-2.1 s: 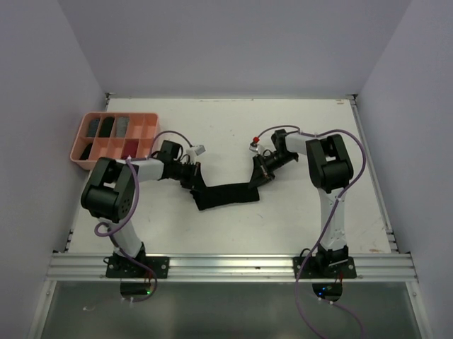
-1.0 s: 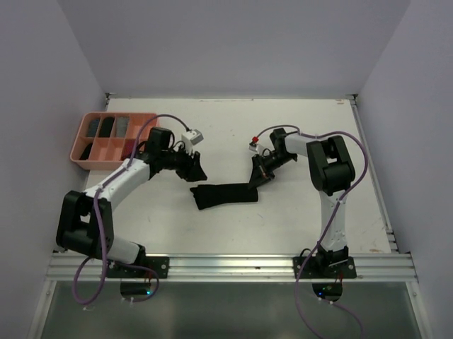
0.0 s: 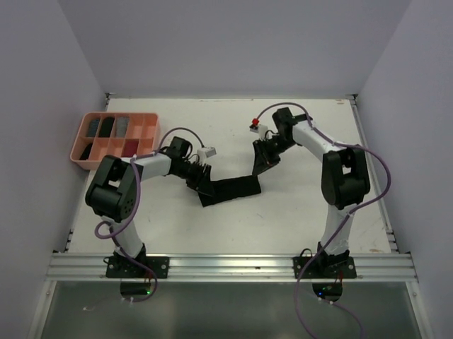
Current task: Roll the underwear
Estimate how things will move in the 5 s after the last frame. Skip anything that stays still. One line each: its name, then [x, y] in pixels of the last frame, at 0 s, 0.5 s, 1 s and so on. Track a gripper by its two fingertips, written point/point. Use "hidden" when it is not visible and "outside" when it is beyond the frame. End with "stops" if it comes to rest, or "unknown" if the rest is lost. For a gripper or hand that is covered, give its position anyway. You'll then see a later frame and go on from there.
black underwear: [229, 190] [229, 185] [228, 185] [228, 181] [229, 181] [229, 180] [230, 180] [232, 183] [235, 184] [238, 185] [241, 187]
robot's left gripper: [210, 192]/[214, 194] [209, 187]/[213, 191] [209, 186]/[213, 190] [195, 170]/[201, 175] [192, 188]/[199, 193] [205, 190]/[205, 190] [197, 179]/[199, 181] [202, 163]/[205, 166] [219, 185]/[222, 186] [225, 157]/[227, 161] [217, 167]/[220, 173]
robot's right gripper: [253, 175]/[255, 174] [247, 189]/[249, 189] [240, 177]/[243, 178] [242, 184]/[245, 185] [243, 183]/[245, 186] [243, 183]/[246, 186] [245, 184]/[248, 187] [243, 176]/[246, 180] [247, 185]/[248, 186] [247, 196]/[250, 200] [255, 180]/[257, 181]

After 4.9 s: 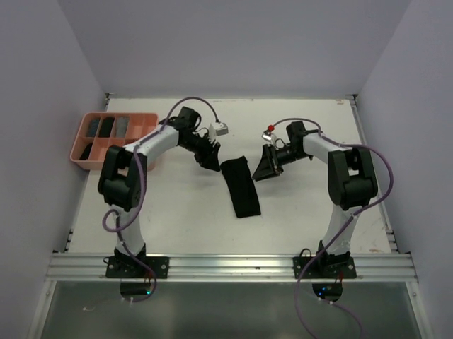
black underwear: [241, 186] [240, 188] [229, 185] stops
robot's left gripper: [218, 165]/[221, 170] [223, 185]/[227, 188] [218, 158]/[223, 162] [212, 167]/[219, 174] [214, 175]/[221, 181] [218, 177]/[224, 184] [221, 180]/[227, 186] [222, 189]/[226, 194] [226, 190]/[226, 190] [231, 200]/[231, 200] [235, 204]/[235, 204]
robot's right gripper: [253, 178]/[255, 179] [256, 199]/[257, 200] [244, 202]/[247, 203] [236, 185]/[239, 189] [230, 182]/[230, 184] [230, 183]/[231, 185] [233, 188]/[233, 189] stops

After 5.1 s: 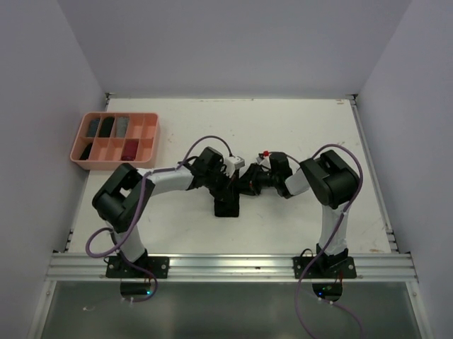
black underwear: [227, 187] [226, 185] [226, 183] [225, 177] stops
robot's left gripper: [233, 200]/[233, 200] [228, 195]/[229, 196] [228, 193]/[229, 194] [226, 182]/[231, 186] [223, 178]/[229, 183] [220, 187]/[226, 192] [225, 192]/[225, 192] [231, 192]/[231, 192] [227, 193]/[231, 195] stops
robot's right gripper: [230, 186]/[232, 189] [235, 190]/[237, 192] [236, 194]/[237, 195] [233, 192]/[234, 193] [230, 193]/[230, 194] [229, 194]/[230, 194] [229, 194]/[230, 194] [229, 193]/[230, 194] [231, 195]/[232, 195] [234, 162]/[237, 165] [235, 161]/[241, 167]

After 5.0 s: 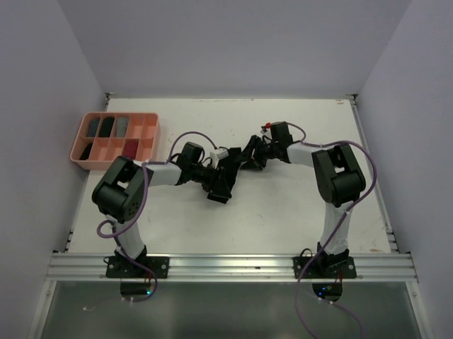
robot's left gripper: [226, 193]/[230, 196] [226, 193]/[230, 196] [226, 193]/[230, 196] [226, 193]/[230, 196] [225, 193]/[230, 196] [225, 193]/[229, 197] [220, 195]/[227, 201] [219, 193]/[229, 207] [230, 187]/[240, 198] [221, 184]/[231, 198] [219, 174]/[223, 182]
robot's right gripper: [235, 161]/[241, 167] [234, 160]/[235, 162] [231, 149]/[231, 149] [236, 152]/[236, 152] [234, 137]/[238, 142] [221, 152]/[222, 153] [217, 159]/[218, 160] stops

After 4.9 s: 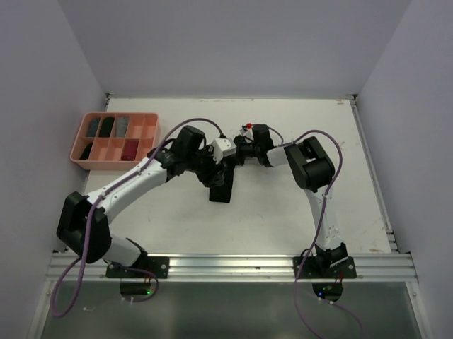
robot's left gripper: [218, 173]/[224, 183] [223, 192]/[225, 194] [226, 193]/[228, 193] [226, 186]/[231, 188] [225, 171]/[229, 180] [218, 178]/[223, 186] [212, 164]/[220, 179] [199, 145]/[210, 155] [195, 146]/[206, 160] [204, 182]/[202, 205] [217, 188]/[210, 204]
robot's right gripper: [217, 159]/[218, 160] [217, 159]/[218, 160] [217, 157]/[218, 158] [216, 143]/[217, 145] [218, 155]/[219, 157] [218, 183]/[219, 184] [211, 152]/[214, 155] [209, 162]/[212, 166] [208, 159]/[211, 163] [218, 168]/[221, 168] [222, 194]/[224, 195]

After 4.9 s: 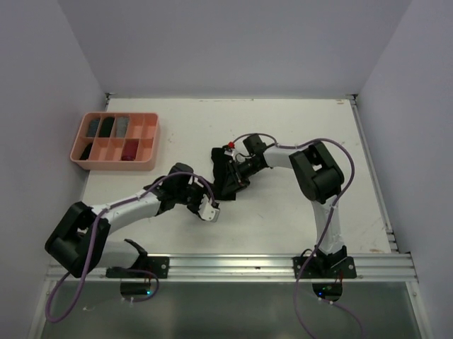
black underwear: [224, 173] [224, 172] [224, 174] [224, 174] [223, 175] [221, 177] [217, 175] [216, 177] [215, 178] [213, 180] [211, 187]
robot's left gripper: [216, 187]/[210, 203] [217, 188]/[210, 205] [220, 187]/[213, 202] [223, 189]/[217, 199] [219, 195]/[219, 195] [220, 198]/[220, 198] [218, 191]/[218, 191] [218, 191]/[218, 191] [217, 194]/[217, 194] [216, 195]/[216, 195] [212, 199]/[211, 202]
robot's right gripper: [222, 194]/[225, 195] [218, 185]/[221, 186] [219, 188]/[221, 189] [219, 189]/[220, 190] [218, 188]/[220, 189] [243, 152]/[249, 154] [257, 146]/[267, 125] [235, 203]/[235, 183] [225, 200]/[223, 182] [224, 201]/[222, 193] [219, 201]/[219, 200]

